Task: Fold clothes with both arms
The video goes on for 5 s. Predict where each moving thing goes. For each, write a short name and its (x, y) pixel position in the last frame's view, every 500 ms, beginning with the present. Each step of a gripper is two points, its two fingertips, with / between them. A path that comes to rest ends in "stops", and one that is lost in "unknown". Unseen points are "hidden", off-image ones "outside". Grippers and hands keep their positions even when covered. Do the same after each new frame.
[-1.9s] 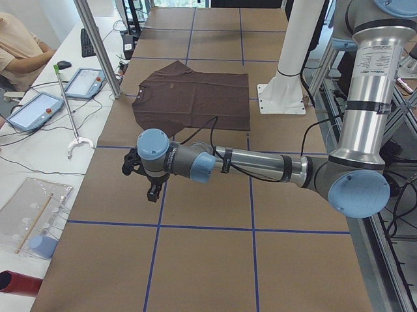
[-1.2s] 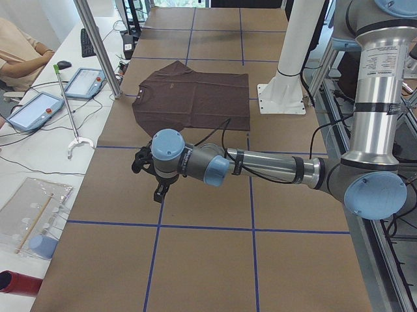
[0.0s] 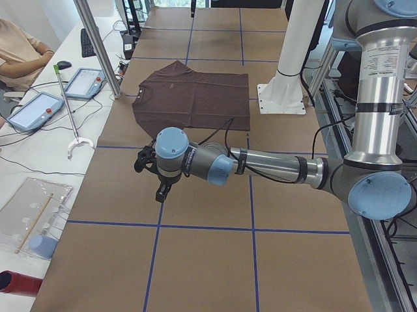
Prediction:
robot's left gripper: (163, 197)/(174, 177) (168, 196)/(178, 175) (168, 192)/(179, 172) stops
robot's right gripper: (191, 24)/(193, 19) (176, 49)/(181, 45) (172, 61)/(176, 57) (172, 62)/(177, 58) (174, 62)/(178, 59) (176, 62)/(176, 62) (177, 62)/(177, 62) (176, 63)/(179, 60) stops

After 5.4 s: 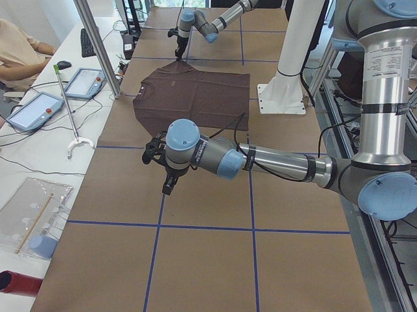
robot's left gripper: (169, 190)/(179, 169) (169, 190)/(179, 169) (169, 190)/(179, 170) (170, 191)/(180, 170) (170, 189)/(180, 168) (167, 165)/(178, 147) (161, 137)/(165, 121) (154, 137)/(154, 123) (159, 139)/(159, 129) (158, 140)/(158, 131) (156, 141)/(155, 132)
robot's right gripper: (179, 61)/(180, 60) (180, 61)/(180, 61) (177, 62)/(177, 62) (168, 69)/(169, 68) (165, 77)/(167, 76) (165, 72)/(172, 68) (175, 53)/(181, 52) (176, 45)/(182, 44) stops

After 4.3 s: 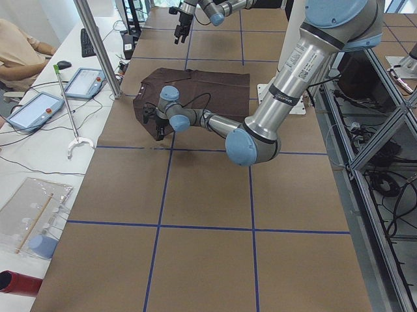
robot's left gripper: (159, 140)/(158, 130) (156, 140)/(156, 131) (155, 142)/(155, 133) (155, 139)/(155, 136) (155, 124)/(155, 124) (161, 103)/(161, 103) (159, 102)/(159, 102) (167, 96)/(165, 87) (179, 97)/(178, 85) (180, 100)/(179, 88) (180, 101)/(179, 88)
robot's right gripper: (177, 45)/(183, 44) (177, 45)/(183, 44) (176, 45)/(182, 44) (177, 45)/(183, 44) (177, 45)/(183, 44) (177, 45)/(183, 44) (177, 45)/(183, 44) (183, 51)/(189, 51) (218, 71)/(223, 68) (235, 75)/(242, 72) (239, 76)/(245, 72)

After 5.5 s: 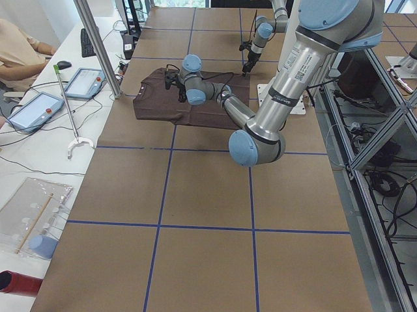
robot's left gripper: (180, 100)/(179, 88) (180, 100)/(179, 88) (180, 101)/(179, 88) (180, 100)/(179, 88) (180, 100)/(179, 88) (180, 100)/(179, 88) (180, 100)/(179, 88) (180, 102)/(179, 89) (202, 109)/(199, 97) (232, 122)/(228, 111) (242, 130)/(238, 121)

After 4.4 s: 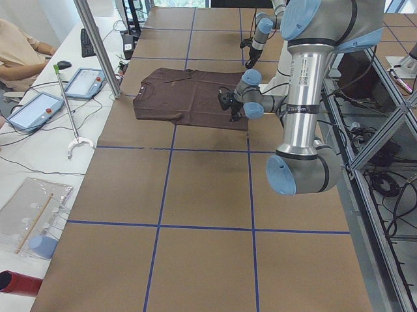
dark brown T-shirt: (192, 97) (192, 97) (192, 97) (192, 97) (192, 97) (193, 97) (195, 96) (204, 97) (193, 98) (184, 99) (181, 99)
robot's left gripper: (228, 120)/(224, 108) (242, 129)/(237, 120) (245, 130)/(240, 122) (247, 131)/(243, 123) (247, 132)/(244, 125) (247, 126)/(247, 126) (256, 114)/(256, 114) (264, 102)/(264, 102) (219, 97)/(219, 97) (183, 105)/(183, 105) (167, 116)/(167, 116)
robot's right gripper: (248, 73)/(248, 73) (248, 73)/(248, 73) (248, 73)/(248, 73) (248, 73)/(248, 73) (248, 73)/(248, 73) (248, 73)/(248, 73) (250, 70)/(250, 70) (250, 60)/(250, 60) (222, 59)/(222, 59) (193, 58)/(193, 58) (176, 65)/(176, 64)

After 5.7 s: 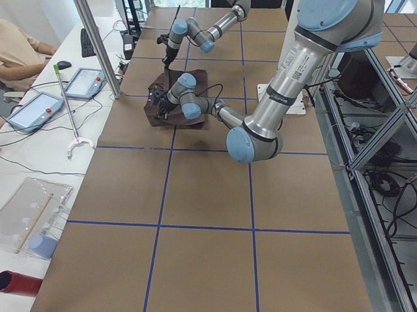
robot's left gripper: (157, 118)/(157, 118) (157, 118)/(156, 113) (162, 113)/(162, 108) (163, 114)/(163, 108) stops
robot's right gripper: (167, 68)/(167, 68) (165, 68)/(168, 66) (186, 69)/(194, 67) (195, 71)/(203, 69) (200, 73)/(207, 70) (204, 72)/(206, 71) (207, 69)/(207, 69) (208, 69)/(208, 69) (203, 74)/(209, 71) (202, 74)/(208, 72) (204, 72)/(204, 72)

